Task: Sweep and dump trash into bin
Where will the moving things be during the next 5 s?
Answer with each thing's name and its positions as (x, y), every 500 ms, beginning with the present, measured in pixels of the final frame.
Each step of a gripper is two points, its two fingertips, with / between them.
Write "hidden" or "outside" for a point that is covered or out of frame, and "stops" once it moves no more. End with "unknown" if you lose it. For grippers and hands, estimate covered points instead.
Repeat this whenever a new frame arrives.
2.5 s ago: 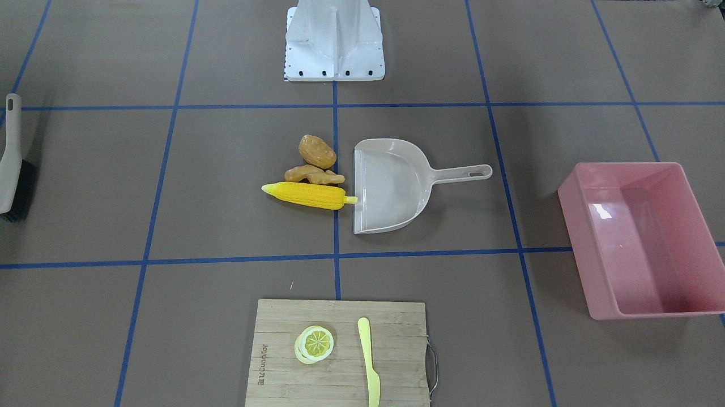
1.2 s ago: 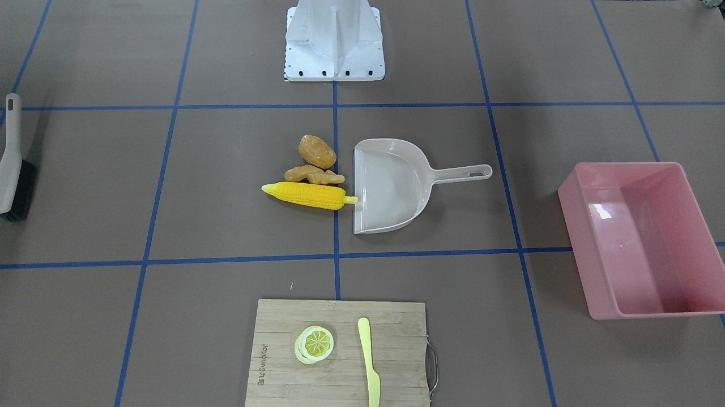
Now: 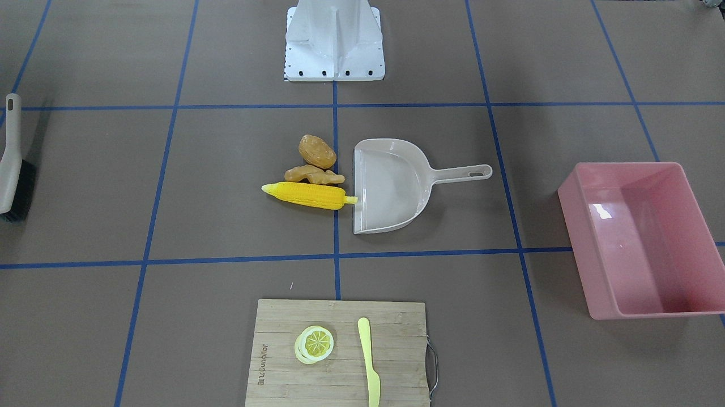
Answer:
robot's left gripper: outside outside outside outside/(689, 143) (620, 181)/(567, 156) (518, 186)/(483, 152) (468, 182)/(447, 147) (455, 180)/(440, 147) (457, 182)/(444, 149) (455, 191)/(442, 159) (456, 192)/(445, 161)
robot's right gripper: outside outside outside outside outside outside outside outside outside (8, 103)/outside (25, 114)/outside

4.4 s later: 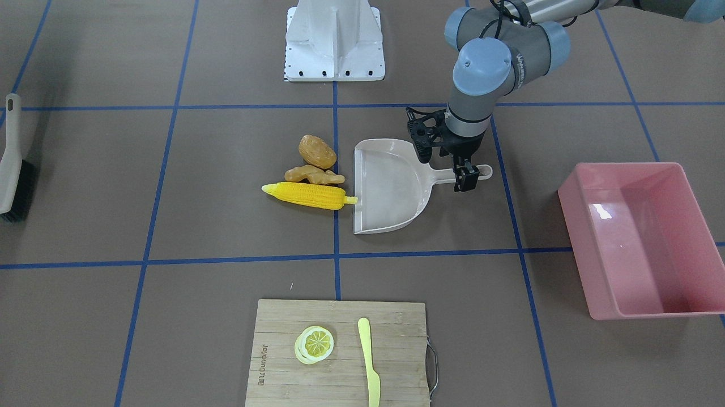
white hand brush with dark bristles: (15, 172) (15, 172) (15, 172) (15, 172) (14, 173) (12, 173) (11, 174) (48, 184) (86, 193) (128, 195) (173, 191)
yellow corn cob: (309, 196) (309, 196) (309, 196) (309, 196) (309, 196) (309, 196) (309, 196) (308, 204) (307, 212) stops
robot's left gripper: (454, 190)/(441, 157) (457, 193)/(445, 160) (457, 192)/(446, 162) (458, 191)/(448, 161) (456, 187)/(449, 166) (452, 180)/(448, 168) (446, 176)/(443, 164) (449, 176)/(446, 164) (455, 179)/(452, 167) stops
robot's right gripper: (1, 102)/outside (22, 111)/outside (38, 119)/(1, 118) (43, 118)/(10, 117) (39, 118)/(21, 117) (37, 118)/(26, 117) (31, 119)/(20, 120) (44, 122)/(33, 124) (107, 132)/(96, 134) (167, 121)/(157, 124) (226, 107)/(216, 110)

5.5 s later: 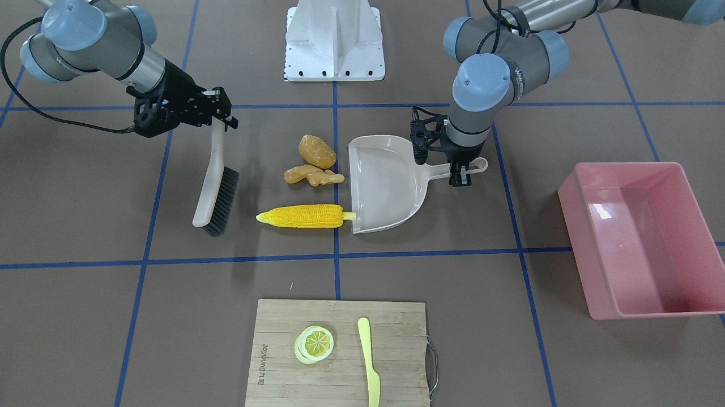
white hand brush with dark bristles: (216, 187) (229, 185) (228, 187) (202, 193) (177, 199) (159, 205) (144, 209) (133, 207) (151, 203) (188, 198) (215, 194)
robot's right gripper: (238, 125)/(230, 128) (249, 128)/(241, 131) (256, 123)/(249, 127) (249, 124)/(241, 127) (207, 134)/(200, 137) (189, 138)/(181, 140) (179, 141)/(172, 144) (171, 138)/(164, 141) (162, 138)/(155, 141) (181, 132)/(173, 136) (247, 128)/(238, 131)

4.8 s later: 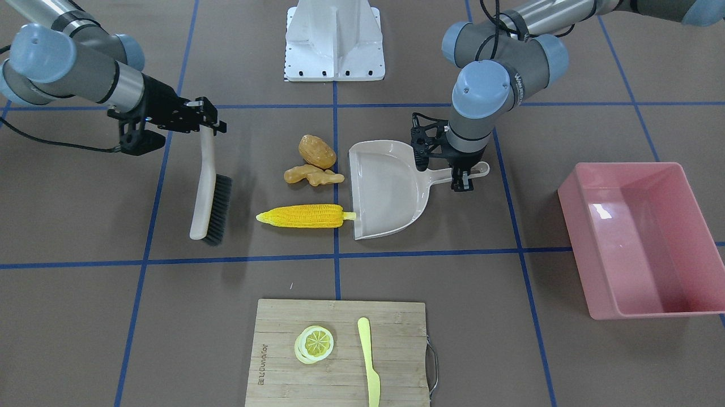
white hand brush with dark bristles: (210, 194) (221, 194) (233, 194) (247, 182) (273, 175) (302, 170) (324, 166) (339, 167) (317, 195) (296, 222) (293, 233)
yellow corn cob: (306, 216) (306, 216) (306, 216) (305, 217) (315, 227) (329, 241) (333, 243) (337, 244) stops
ginger root: (314, 175) (314, 175) (314, 175) (314, 175) (326, 179) (342, 183) (357, 186) (371, 188) stops
brown potato: (317, 151) (317, 151) (317, 151) (317, 151) (320, 151) (323, 149) (331, 140) (338, 133) stops
robot's right gripper: (224, 129)/(216, 132) (257, 130)/(248, 133) (254, 131)/(245, 134) (261, 121)/(252, 124) (282, 111)/(274, 114) (313, 112)/(305, 115) (341, 107)/(332, 110) (350, 105)/(341, 108) (317, 125)/(307, 129) (280, 163)/(271, 170) (253, 204)/(245, 212)

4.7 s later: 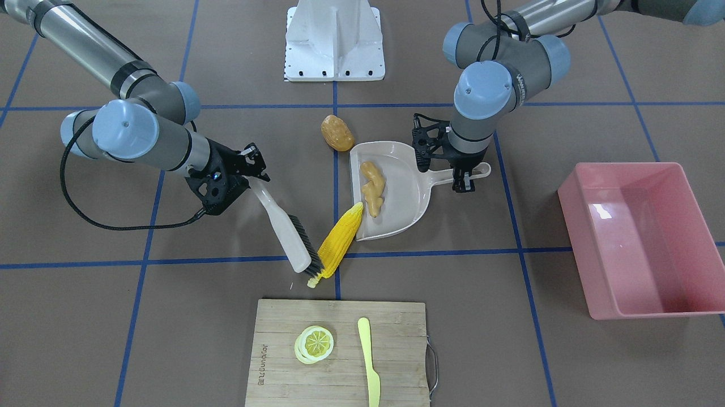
white hand brush with dark bristles: (289, 231) (295, 234) (302, 238) (311, 236) (326, 219) (340, 202) (352, 190) (357, 176) (330, 143) (308, 116) (301, 109)
yellow corn cob: (338, 243) (340, 239) (342, 234) (346, 228) (358, 216) (370, 205) (377, 199) (381, 195) (378, 196) stops
ginger root: (373, 188) (373, 189) (373, 189) (376, 190) (387, 189) (398, 188) (403, 189) (405, 191) (403, 194) stops
robot's right gripper: (270, 176)/(262, 184) (251, 210)/(244, 218) (271, 195)/(264, 203) (282, 183)/(275, 191) (297, 166)/(290, 174) (318, 147)/(311, 154) (333, 132)/(325, 139) (338, 117)/(330, 124) (304, 84)/(295, 89) (313, 41)/(304, 44) (316, 34)/(305, 37)

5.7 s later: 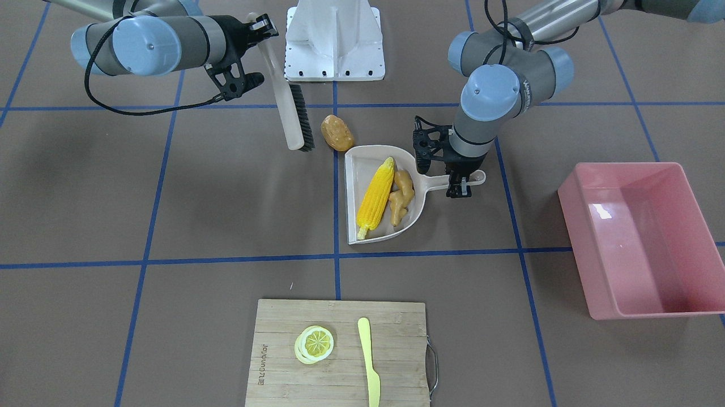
white hand brush with dark bristles: (290, 99) (293, 84) (296, 69) (298, 67) (301, 77) (304, 87) (310, 98) (318, 112) (312, 103) (303, 92) (298, 86)
white dustpan: (391, 191) (391, 189) (392, 187) (392, 185) (392, 183) (392, 180) (396, 177) (404, 173) (410, 173) (416, 174) (419, 174)
yellow corn cob: (375, 197) (376, 195) (377, 193) (377, 191) (378, 188) (378, 186) (382, 182) (390, 179) (397, 179) (404, 179) (408, 179)
ginger root: (401, 197) (402, 195) (403, 193) (404, 191) (404, 189) (404, 187) (408, 185) (415, 181) (421, 181) (428, 181) (432, 181)
robot's left gripper: (447, 196)/(445, 184) (449, 194)/(447, 182) (449, 192)/(447, 180) (447, 192)/(445, 180) (445, 193)/(443, 181) (447, 190)/(445, 178) (450, 188)/(448, 176) (460, 182)/(458, 170) (470, 179)/(468, 167) (474, 179)/(472, 167) (477, 177)/(475, 165)
robot's right gripper: (279, 30)/(270, 35) (256, 3)/(248, 11) outside/(252, 1) (277, 1)/(270, 8) (283, 6)/(276, 13) (280, 19)/(273, 26) (287, 40)/(280, 47) (294, 50)/(287, 56) (295, 52)/(287, 58) (293, 37)/(284, 43) (273, 4)/(265, 10)

